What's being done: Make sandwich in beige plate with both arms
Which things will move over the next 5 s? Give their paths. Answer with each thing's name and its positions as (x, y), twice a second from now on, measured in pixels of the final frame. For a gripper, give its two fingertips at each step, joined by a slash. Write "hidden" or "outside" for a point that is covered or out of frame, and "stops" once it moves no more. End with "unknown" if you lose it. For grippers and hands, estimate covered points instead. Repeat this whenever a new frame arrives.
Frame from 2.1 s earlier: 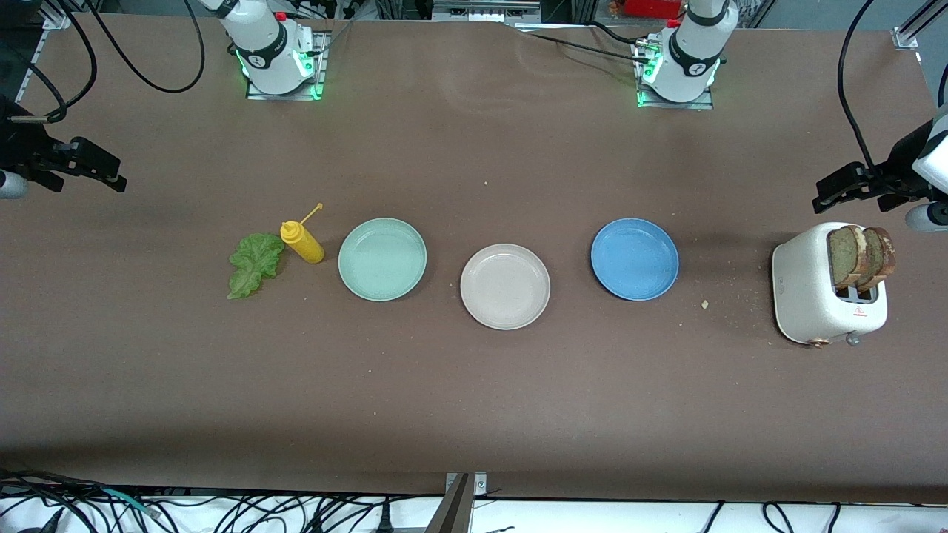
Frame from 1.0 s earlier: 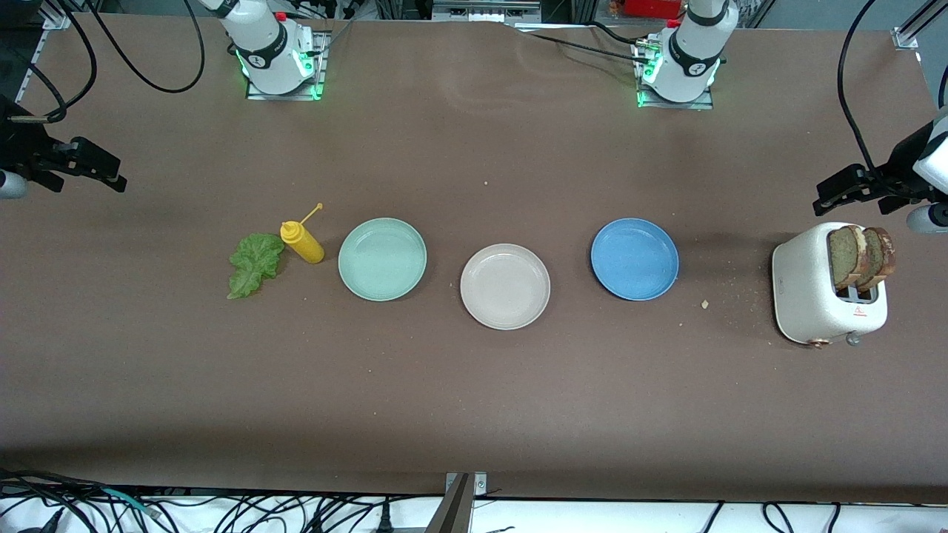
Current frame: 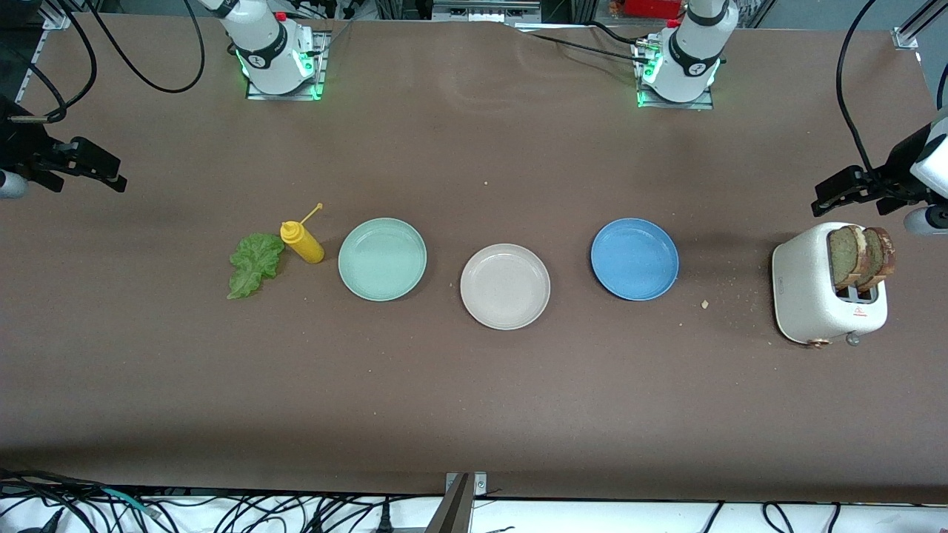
robot's left gripper: (817, 209)/(877, 207) (817, 209)/(878, 207) (817, 209)/(878, 207) (818, 209)/(878, 207) (818, 209)/(878, 207) (819, 209)/(880, 207) (819, 210)/(880, 208) (822, 236)/(879, 231) (838, 265)/(889, 261) (842, 264)/(890, 262) (824, 264)/(870, 262)

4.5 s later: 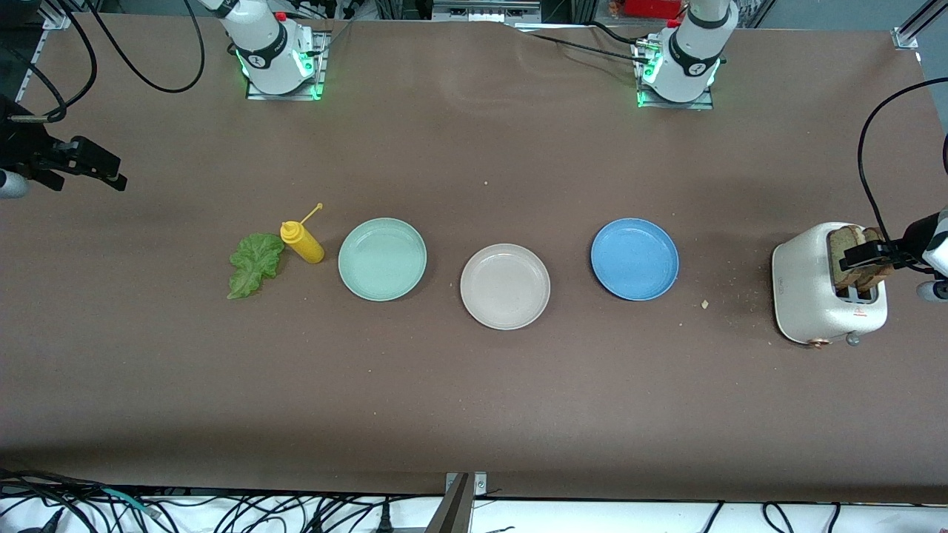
bread slice: (843, 258) (843, 258) (843, 258) (844, 258) (861, 261) (873, 265) (826, 267) (712, 266) (607, 251) (535, 253) (499, 265)
robot's left gripper: (842, 264)/(890, 262) (824, 264)/(870, 262) (821, 262)/(865, 261) (843, 259)/(854, 259) (867, 264)/(874, 264) (906, 262)/(913, 263) (854, 264)/(859, 265) (714, 268)/(718, 269) (602, 256)/(606, 257) (526, 252)/(529, 253) (495, 275)/(498, 275)
robot's right gripper: (63, 185)/(121, 185) (63, 185)/(121, 185) (63, 185)/(121, 185) (63, 185)/(121, 185) (63, 185)/(121, 185) (71, 180)/(128, 180) (98, 189)/(150, 178) (127, 218)/(159, 187) (178, 237)/(191, 194) (244, 252)/(242, 210) (281, 251)/(276, 213)

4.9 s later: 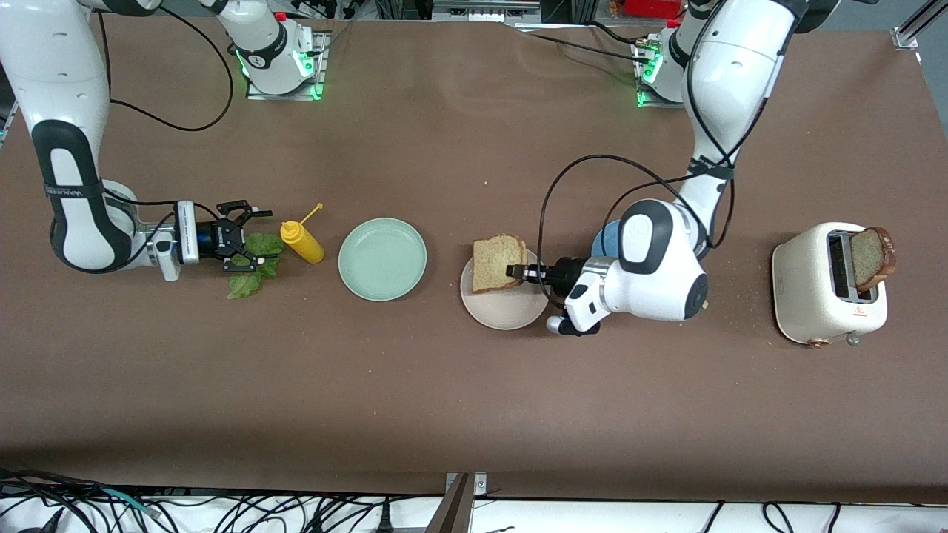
yellow mustard bottle: (302, 241) (302, 241) (302, 240) (302, 240) (283, 248) (276, 245) (321, 252) (378, 244) (399, 236) (404, 238) (421, 242)
robot's left gripper: (501, 270)/(504, 271) (496, 280)/(499, 280) (497, 280)/(501, 281) (505, 285)/(526, 291) (551, 301)/(578, 309) (619, 316)/(649, 325) (694, 300)/(730, 311) (738, 283)/(779, 295) (782, 261)/(830, 271) (807, 239)/(860, 243) (812, 230)/(868, 232)
robot's right gripper: (277, 253)/(272, 214) (291, 254)/(286, 215) (300, 258)/(297, 221) (310, 246)/(308, 230) (294, 252)/(293, 244) (282, 246)/(281, 241) (320, 247)/(321, 243) (376, 242)/(378, 238) (399, 235)/(401, 232) (411, 250)/(413, 247) (420, 253)/(421, 250)

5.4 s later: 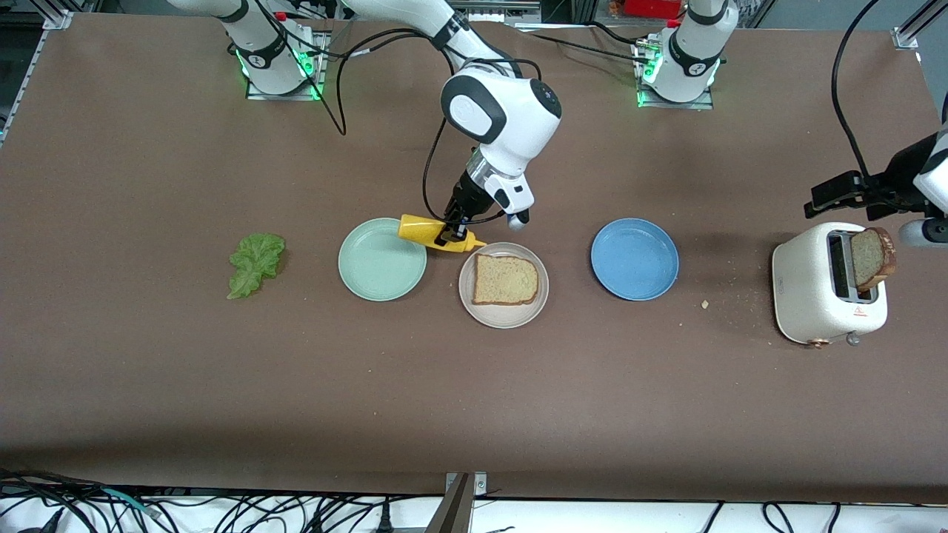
yellow mustard bottle: (437, 234) (422, 246) (407, 258) (375, 263) (342, 268) (317, 254) stops
robot's left gripper: (809, 210)/(867, 213) (793, 198)/(849, 201) (792, 186)/(847, 189) (806, 195)/(865, 197) stops
robot's right gripper: (438, 244)/(438, 242) (430, 244)/(431, 241) (403, 256)/(405, 253) (379, 272)/(380, 268) (349, 269)/(348, 265) (324, 254)/(323, 250) (325, 250)/(325, 247) (326, 259)/(322, 237) (279, 269)/(270, 228) (226, 261)/(227, 221) (194, 260)/(221, 234)

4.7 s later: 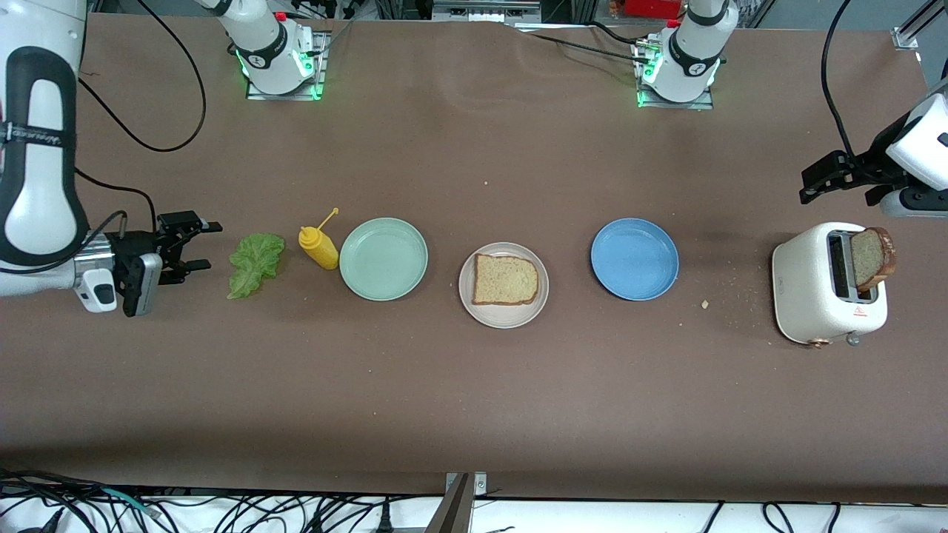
green lettuce leaf: (255, 264) (255, 264) (255, 264) (254, 262) (254, 262) (247, 262) (219, 251) (250, 232) (361, 230) (475, 250) (503, 267)
robot's right gripper: (208, 261)/(219, 228) (191, 266)/(224, 247) (222, 274)/(258, 267) (226, 267)/(262, 262) (244, 266)/(253, 265) (248, 266)/(250, 265) (210, 250)/(212, 250) (247, 230)/(250, 229) (359, 228)/(362, 229) (475, 255)/(477, 255) (506, 269)/(508, 269)

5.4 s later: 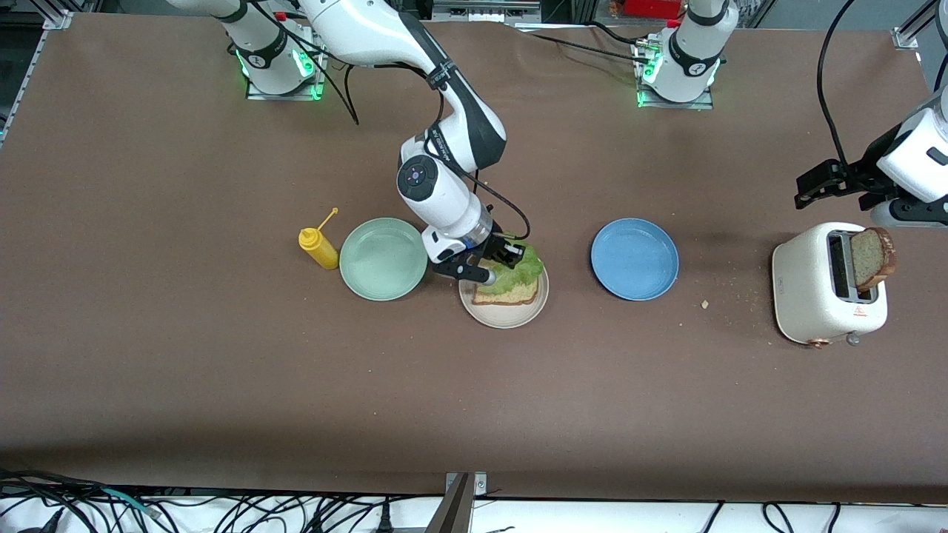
bread slice: (870, 259) (870, 259) (870, 259) (870, 259) (870, 259) (870, 259) (870, 259) (872, 260) (885, 262) (899, 261) (796, 257)
robot's left gripper: (799, 201)/(859, 203) (800, 207)/(859, 208) (802, 209)/(861, 210) (829, 230)/(889, 229) (858, 243)/(916, 245) (872, 248)/(927, 252) (864, 256)/(915, 260) (872, 261)/(890, 262) (896, 262)/(902, 263) (930, 257)/(936, 258) (819, 256)/(824, 258)
robot's right gripper: (510, 265)/(512, 266) (503, 273)/(506, 274) (489, 273)/(517, 273) (438, 281)/(477, 284) (321, 266)/(365, 275) (188, 239)/(239, 242) (147, 227)/(203, 226) (135, 225)/(192, 221) (112, 208)/(167, 205) (38, 170)/(98, 173) (53, 168)/(112, 171)

